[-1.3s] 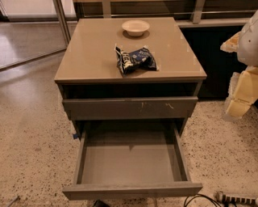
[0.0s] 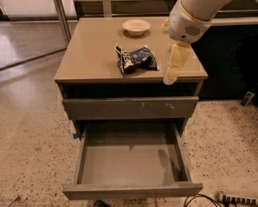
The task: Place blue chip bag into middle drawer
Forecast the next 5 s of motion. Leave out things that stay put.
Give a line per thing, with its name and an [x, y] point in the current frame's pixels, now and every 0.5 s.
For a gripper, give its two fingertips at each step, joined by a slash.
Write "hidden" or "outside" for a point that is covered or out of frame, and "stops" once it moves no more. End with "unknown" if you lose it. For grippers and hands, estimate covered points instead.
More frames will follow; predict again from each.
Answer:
blue chip bag: [136, 60] [136, 60] [136, 60] [136, 60] [136, 60] [137, 60] [136, 61] [135, 62] [134, 58] [141, 71] [144, 81]
robot gripper: [168, 82]/[161, 27] [154, 79]/[151, 35] [149, 82]/[145, 47] [138, 79]/[134, 43] [133, 75]/[130, 47] [132, 69]/[131, 54] [131, 66]/[130, 57] [130, 64]/[128, 57] [129, 59]/[126, 53] [134, 72]/[132, 64] [136, 82]/[133, 74]

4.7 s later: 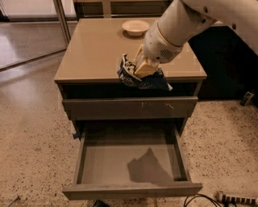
blue chip bag: [144, 76] [144, 84] [144, 102] [143, 135] [138, 157] [134, 162] [131, 163] [127, 162] [125, 160] [127, 164] [127, 165]
robot gripper: [136, 76]/[133, 68] [136, 84]/[133, 76] [137, 103]/[134, 95] [137, 136]/[134, 128] [134, 158]/[131, 152] [130, 163]/[127, 157] [127, 165]/[124, 158] [123, 164]/[121, 158] [121, 161]/[120, 155] [123, 163]/[122, 158] [123, 165]/[121, 159]

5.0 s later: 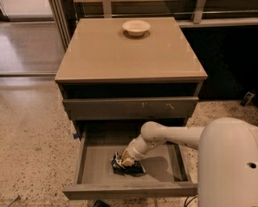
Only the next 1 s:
robot gripper: [123, 165]/[121, 159] [123, 168]/[122, 156] [126, 178]/[125, 145]

